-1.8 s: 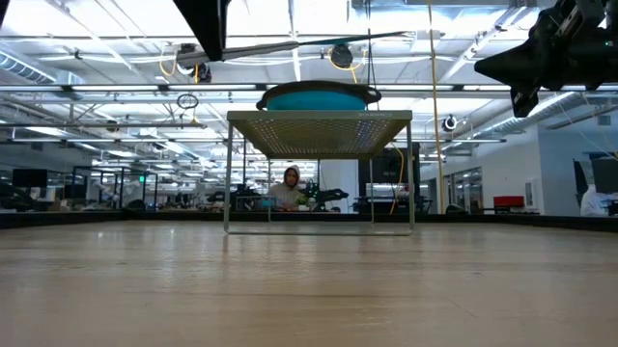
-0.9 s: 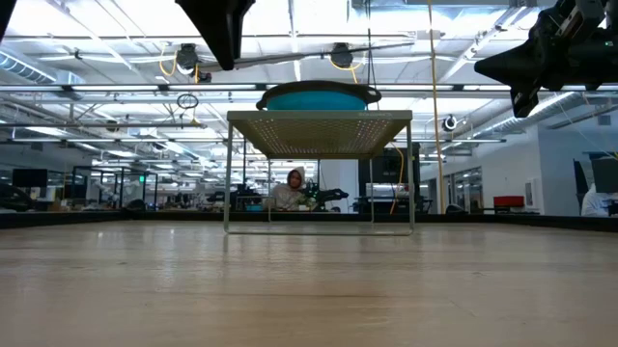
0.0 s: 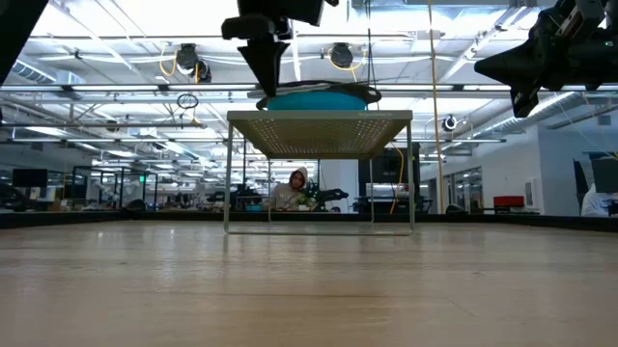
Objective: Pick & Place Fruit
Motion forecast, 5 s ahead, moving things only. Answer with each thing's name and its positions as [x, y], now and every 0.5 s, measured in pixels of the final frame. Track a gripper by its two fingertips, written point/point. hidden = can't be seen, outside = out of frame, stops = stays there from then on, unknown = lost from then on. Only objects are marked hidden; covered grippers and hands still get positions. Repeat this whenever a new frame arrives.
knife with grey handle and teal blade: [326, 87] [328, 93] [327, 107] [326, 111] [326, 112] [326, 113] [326, 113] [326, 113] hidden hidden hidden
robot's left gripper: [271, 96]/[270, 96] [274, 103]/[273, 103] [275, 112]/[273, 112] [270, 119]/[269, 119] [268, 120]/[267, 120] [268, 120]/[266, 120] [266, 120]/[265, 120] [266, 121]/[265, 121] [265, 122]/[264, 123] [267, 123]/[264, 123] [252, 108]/[248, 108]

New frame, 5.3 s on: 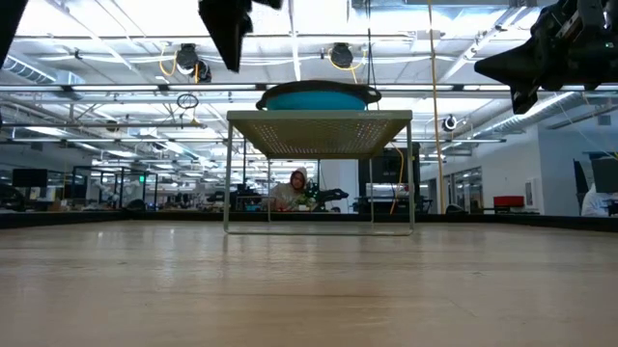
robot's left gripper: [234, 78]/[230, 76] [205, 15]/[203, 8] outside outside outside outside [139, 9]/[139, 8] [134, 42]/[134, 42] [134, 54]/[134, 53] [127, 65]/[127, 64] [120, 67]/[120, 66]

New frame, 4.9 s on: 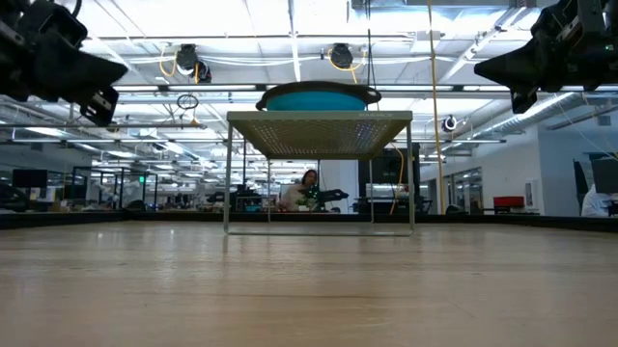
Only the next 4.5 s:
robot's right gripper: [476, 70]/[476, 70] [474, 82]/[474, 82] [470, 110]/[470, 110] stops

